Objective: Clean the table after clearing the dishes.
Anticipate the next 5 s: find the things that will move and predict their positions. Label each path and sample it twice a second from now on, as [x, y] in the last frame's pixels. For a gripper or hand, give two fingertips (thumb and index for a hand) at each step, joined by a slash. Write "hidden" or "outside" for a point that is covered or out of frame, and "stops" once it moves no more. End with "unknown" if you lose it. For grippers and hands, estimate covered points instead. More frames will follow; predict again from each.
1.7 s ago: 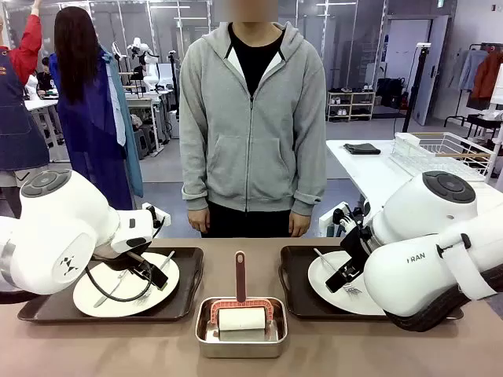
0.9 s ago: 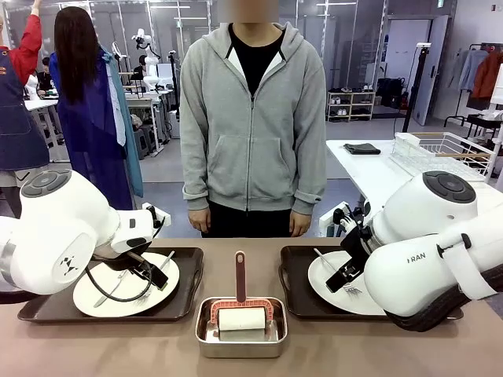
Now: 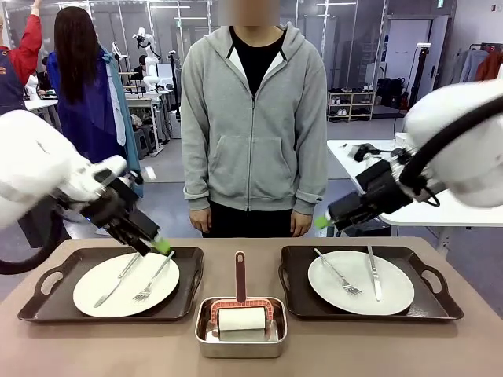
dark brown tray: [116, 285] [116, 285] [116, 285] [116, 285] [116, 285] [117, 284] [123, 279] [128, 274] [189, 242] [286, 192] [340, 169]
white plate: [127, 284] [127, 284] [127, 284] [127, 284] [127, 284] [128, 283] [133, 277] [138, 272] [194, 239] [285, 188] [337, 166]
silver knife: [119, 279] [119, 279] [119, 279] [119, 279] [119, 279] [120, 278] [124, 273] [129, 268] [185, 237] [277, 190] [334, 169]
silver fork: [153, 278] [153, 278] [153, 278] [153, 278] [153, 278] [154, 277] [158, 272] [163, 267] [212, 235] [291, 184] [336, 163]
hand on the left: [210, 227]/[207, 232] [210, 227]/[208, 232] [208, 226]/[206, 232] [196, 224]/[193, 229] [184, 221]/[181, 227] [165, 221]/[161, 228] [121, 235]/[116, 243] [77, 250]/[70, 258] [134, 231]/[129, 243] [257, 190]/[259, 208] [348, 171]/[351, 185]
hand on the right: [292, 230]/[295, 236] [293, 230]/[296, 236] [292, 230]/[295, 236] [286, 230]/[287, 236] [280, 230]/[280, 236] [269, 230]/[269, 237] [241, 234]/[246, 245] [213, 239]/[223, 252] [237, 211]/[245, 224] [296, 162]/[298, 173] [319, 142]/[319, 150]
robot's left gripper: [167, 253]/[150, 254] [112, 206]/[118, 234] [24, 221]/[34, 251] outside outside outside outside outside outside outside outside
robot's right gripper: [336, 229]/[317, 226] [362, 228]/[358, 202] [446, 255]/[443, 222] outside stops

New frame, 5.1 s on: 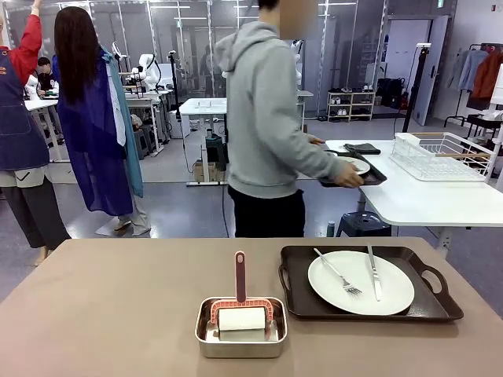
dark brown tray: [347, 168] [366, 167] [376, 167] stops
white plate: [343, 165] [364, 163] [374, 163] stops
silver knife: [340, 167] hidden [373, 166] [373, 166] [366, 160] [360, 155] hidden hidden hidden hidden [407, 147]
silver fork: [341, 161] hidden [371, 161] stops
dark gray cloth: [362, 148] [362, 148] [362, 148] [362, 148] [360, 141] [358, 133] [367, 133] [368, 129] [361, 120] [354, 123] [347, 128]
hand on the left: [358, 170]/[362, 183] [388, 167]/[390, 177] [392, 170]/[395, 179] [385, 166]/[389, 170] [381, 161]/[380, 166] [377, 157]/[371, 162] [371, 139]/[366, 147] [367, 127]/[363, 137] [364, 125]/[360, 134] [384, 128]/[381, 137] [409, 134]/[407, 141]
hand on the right: [323, 141]/[322, 148] outside outside outside outside outside [374, 123]/[373, 130] outside outside outside outside
robot's left gripper: outside [164, 136]/[151, 152] [232, 167]/[218, 165] [253, 221]/[246, 203] [251, 219]/[244, 202] [246, 240]/[246, 219] [241, 260]/[244, 240] [240, 278]/[243, 260] [241, 281]/[241, 276] stops

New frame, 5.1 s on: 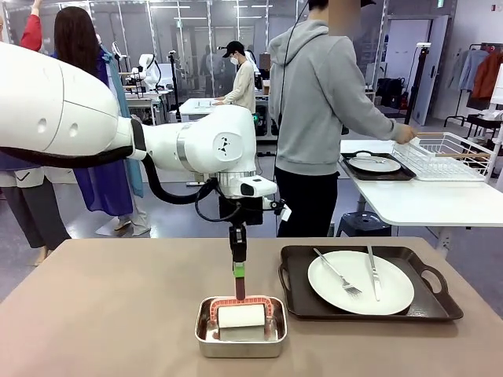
pink lint roller: [240, 302] [208, 240] [166, 240] [173, 244] [178, 251] [180, 274] [162, 279] [125, 279] [77, 279] [33, 279] [12, 264]
white plate: [375, 163] [375, 163] [375, 163] [375, 163] [375, 163] [375, 163] [375, 163] [375, 163] [375, 163] [374, 163] [375, 153]
silver fork: [371, 161] [372, 158] [376, 146] [368, 137] [368, 134] [359, 123] [391, 122] [403, 133] hidden hidden hidden
dark gray cloth: [346, 130] hidden hidden [368, 139] [369, 137] [367, 125] hidden hidden hidden hidden [374, 129]
hand on the left: [414, 135]/[412, 141] [369, 156]/[364, 161] [380, 143]/[376, 150] [368, 134]/[364, 141] [367, 132]/[362, 141] [356, 124]/[354, 133] [386, 126]/[385, 134] [400, 129]/[399, 137] [404, 152]/[400, 160] [383, 165]/[382, 174] [380, 152]/[376, 158]
hand on the right: outside outside outside [369, 133]/[376, 136] [369, 130]/[376, 133] [362, 118]/[371, 115] outside outside outside outside [363, 126]/[368, 123]
robot's left gripper: [240, 275]/[240, 271] [190, 203]/[185, 202] [158, 222]/[151, 224] [163, 227]/[156, 229] [167, 233]/[160, 235] [168, 257]/[162, 260] [149, 266]/[143, 270] [110, 269]/[105, 274] [62, 268]/[57, 272] [13, 263]/[7, 266] outside

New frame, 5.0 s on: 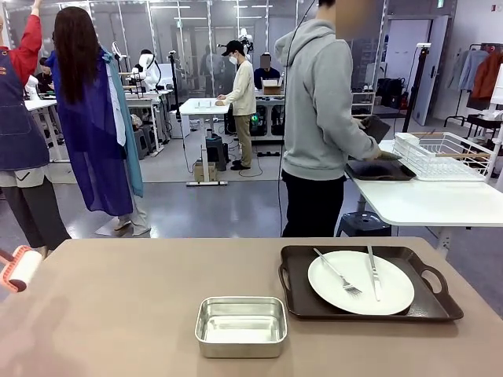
pink lint roller: [12, 264] [11, 264] [11, 264] [45, 236] [100, 190] [188, 192] [203, 221] [210, 229] [241, 267] [250, 293] [244, 303]
white plate: [375, 153] [376, 147] [377, 140] [379, 137] [382, 137] [430, 126] [457, 126] [457, 138] [461, 141] stops
dark gray cloth: [374, 129] [383, 129] [391, 129] [395, 129] [397, 128] hidden [355, 139] hidden [346, 143] hidden [356, 148]
hand on the left: [380, 152]/[376, 158] [378, 144]/[375, 151] [376, 137]/[374, 144] [375, 134]/[374, 141] [376, 134]/[375, 141] [415, 127]/[413, 135] [460, 110]/[464, 110] [465, 117]/[469, 124] [450, 141]/[446, 152] [392, 176]/[389, 183] [324, 191]/[314, 194]
hand on the right: [363, 126]/[368, 123] [370, 129]/[376, 125] [377, 131]/[384, 127] [380, 131]/[388, 128] [382, 131]/[390, 127] outside outside outside outside outside [345, 147]/[351, 145]
robot's left gripper: outside outside outside outside [78, 171]/[73, 171] [172, 168]/[171, 165] [196, 203]/[198, 198] [196, 198]/[197, 194] [240, 243]/[241, 239] [249, 269]/[250, 265] [246, 278]/[247, 274]

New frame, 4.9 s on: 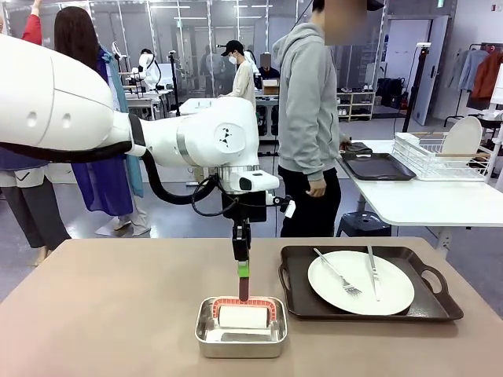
hand on the left: [321, 192]/[311, 195] [334, 189]/[324, 192] [334, 189]/[325, 192] [299, 193]/[293, 198] [252, 201]/[249, 207] [205, 213]/[202, 219] [231, 221]/[229, 226] [255, 226]/[253, 232] [264, 227]/[262, 233] [238, 228]/[235, 234] [247, 229]/[243, 236]
hand on the right: [345, 147]/[351, 145] [343, 148]/[350, 146] [342, 149]/[349, 147] outside [313, 192]/[313, 198] [295, 210]/[296, 217] [312, 224]/[314, 230] [336, 232]/[339, 238] [344, 233]/[347, 240] [329, 232]/[332, 239] [355, 231]/[361, 237]
robot's left gripper: [245, 277]/[246, 274] [245, 279]/[246, 276] [244, 280]/[247, 268] [243, 274]/[247, 261] [243, 272]/[246, 259] [243, 273]/[247, 259] [243, 266]/[246, 254] [197, 212]/[202, 215] [80, 235]/[86, 242] outside outside

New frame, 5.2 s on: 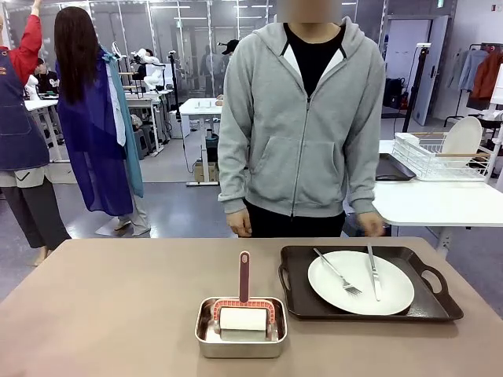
dark brown tray: [365, 283] [355, 272] [345, 261] [341, 235] [351, 193] [361, 171] [370, 164] [379, 166] stops
white plate: [361, 283] [352, 271] [343, 259] [340, 234] [352, 191] [362, 169] [370, 162] [377, 164] stops
silver fork: [339, 274] [331, 264] [322, 254] [321, 231] [335, 193] hidden hidden [369, 167] [369, 167] [369, 167] hidden
silver knife: [375, 273] [365, 264] [355, 254] [348, 230] [352, 190] hidden hidden [376, 163] stops
hand on the left: [250, 230]/[246, 236] [258, 233]/[253, 241] [266, 236]/[259, 246] [277, 223]/[272, 233] [304, 195]/[305, 202] [334, 176]/[334, 182] [359, 166]/[357, 173] [366, 169]/[364, 176] [374, 160]/[367, 167] [377, 160]/[370, 166] outside
hand on the right: [366, 231]/[373, 236] [374, 232]/[382, 237] [382, 233]/[391, 238] [375, 213]/[382, 218] [361, 173]/[365, 178] outside outside outside outside outside outside
robot's right gripper: outside outside outside outside outside [476, 217]/[466, 183] [336, 185]/[316, 168] [288, 209]/[268, 202] [267, 227]/[249, 229] [272, 224]/[254, 225] [253, 228]/[245, 242]

